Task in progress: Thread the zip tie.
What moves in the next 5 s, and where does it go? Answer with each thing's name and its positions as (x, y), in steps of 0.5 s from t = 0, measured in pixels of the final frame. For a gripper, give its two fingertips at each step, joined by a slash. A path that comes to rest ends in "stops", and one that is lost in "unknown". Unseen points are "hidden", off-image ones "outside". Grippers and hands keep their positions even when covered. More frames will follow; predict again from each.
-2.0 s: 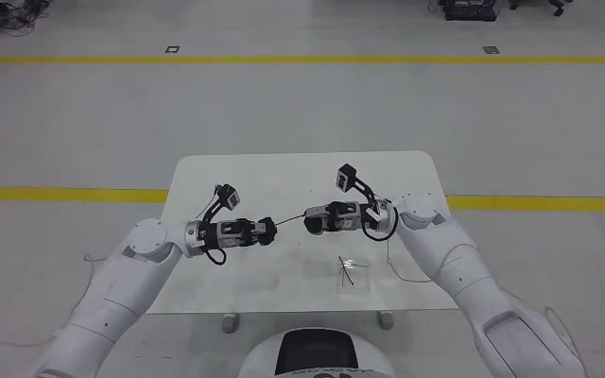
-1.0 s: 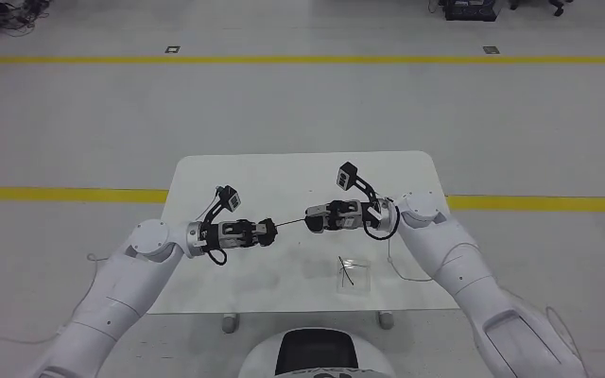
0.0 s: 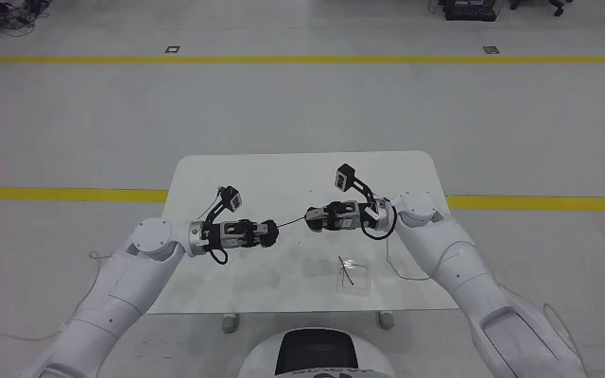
black zip tie: (292, 221) (290, 220) (290, 215) (287, 217) (281, 221) (275, 225) (273, 227) stops
robot's left gripper: (278, 230)/(278, 229) (272, 240)/(270, 218) (273, 235)/(250, 207) (278, 236)/(257, 207) (286, 238)/(265, 210) (290, 238)/(272, 211) (290, 234)/(280, 216) (290, 232)/(284, 221) (289, 229)/(287, 224) stops
robot's right gripper: (305, 217)/(305, 218) (304, 216)/(304, 216) (308, 210)/(308, 210) (305, 212)/(305, 212) (299, 215)/(299, 216) (293, 221)/(293, 221) (292, 225)/(292, 226) (292, 226)/(292, 227) stops

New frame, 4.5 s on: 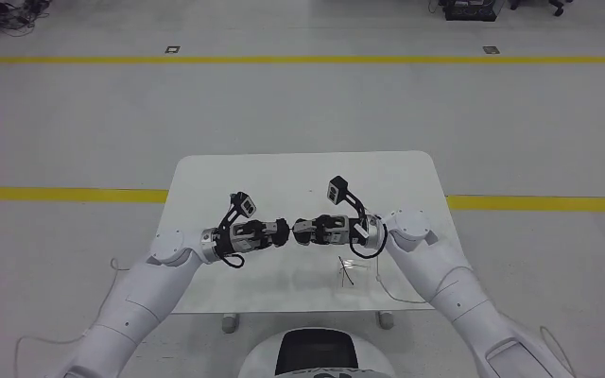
black zip tie: (273, 231) (273, 231) (273, 232) (269, 231) (255, 226) (244, 221) stops
robot's left gripper: (289, 228)/(288, 226) (290, 228)/(289, 227) (289, 231)/(288, 230) (288, 229)/(288, 228) (263, 215)/(262, 215) stops
robot's right gripper: (292, 229)/(292, 230) (291, 231)/(291, 231) (305, 211)/(303, 226) (317, 200)/(311, 232) (315, 214)/(330, 229) (312, 224)/(335, 232) (318, 258)/(356, 253) (316, 266)/(354, 256) (316, 266)/(355, 256) (321, 267)/(360, 258) (330, 268)/(357, 262)

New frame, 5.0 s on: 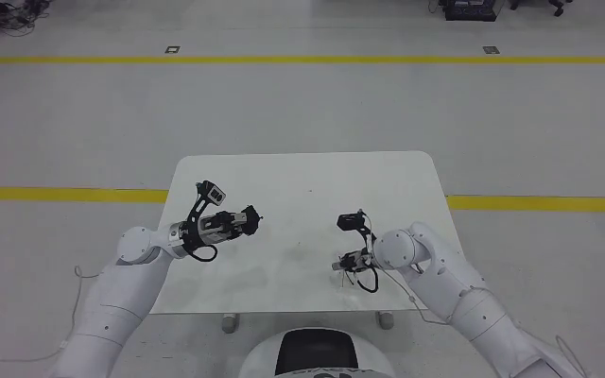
black zip tie: (346, 271) (346, 271) (346, 271) (346, 271) (346, 271) (346, 271) (348, 268) (349, 265) (353, 262) (356, 255) (350, 229)
robot's right gripper: (330, 268)/(357, 262) (339, 269)/(347, 268) (341, 269)/(347, 268) (341, 271)/(343, 271) (343, 270)/(344, 270) (341, 271)/(345, 271) (338, 271)/(346, 270) (343, 270)/(343, 270) (351, 264)/(351, 264) (354, 257)/(355, 257) (346, 230)/(346, 230)

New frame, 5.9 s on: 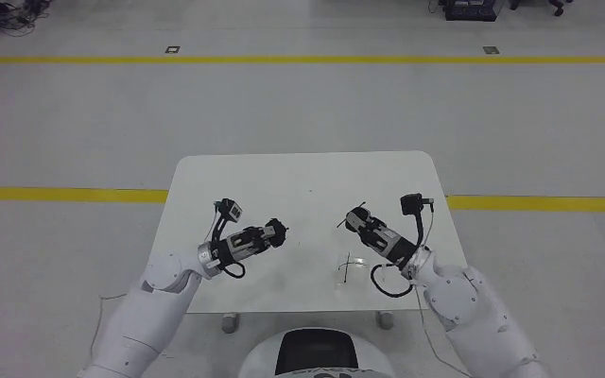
black zip tie: (270, 234) (278, 240) (277, 239) (276, 238) (274, 236) (275, 231) (275, 231) (277, 230) (288, 230) stops
black zip tie: (351, 215) (345, 222) (336, 221) (326, 219) (316, 217) (320, 215) stops
robot's left gripper: (284, 227)/(284, 227) (293, 233)/(292, 233) (287, 232)/(287, 232) (286, 230)/(286, 229) (288, 230)/(288, 230) (289, 223)/(289, 223) (288, 223)/(288, 223) (290, 224)/(290, 224) (301, 223)/(301, 222) stops
robot's right gripper: (346, 214)/(346, 214) (340, 222)/(340, 222) (318, 228)/(319, 228) (305, 226)/(305, 225) (311, 217)/(311, 217) (317, 213)/(317, 213) stops

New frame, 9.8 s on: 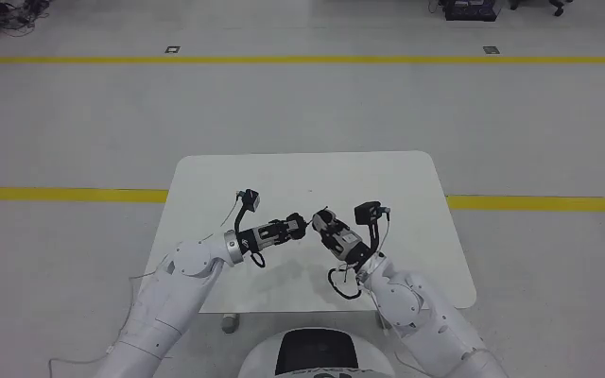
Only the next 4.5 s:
black zip tie: (291, 229) (291, 229) (289, 226) (283, 219) (278, 213) (273, 207) (270, 202) (267, 196) (267, 192) (267, 191)
black zip tie: (314, 218) (311, 220) (307, 217) (299, 208) (291, 199) (285, 191) (282, 186) (278, 180) (277, 175) (276, 174)
robot's left gripper: (305, 222)/(305, 222) (305, 222)/(305, 222) (305, 222)/(305, 222) (305, 222)/(305, 222) (298, 213)/(298, 213) (287, 201)/(287, 201) (276, 190)/(276, 189) (279, 189)/(279, 188) stops
robot's right gripper: (313, 215)/(313, 215) (310, 218)/(310, 218) (311, 218)/(311, 218) (307, 224)/(336, 209) (312, 223)/(345, 203) (306, 234)/(344, 200) (298, 243)/(339, 199) (293, 245)/(334, 197) (287, 242)/(329, 193) (290, 229)/(336, 185)

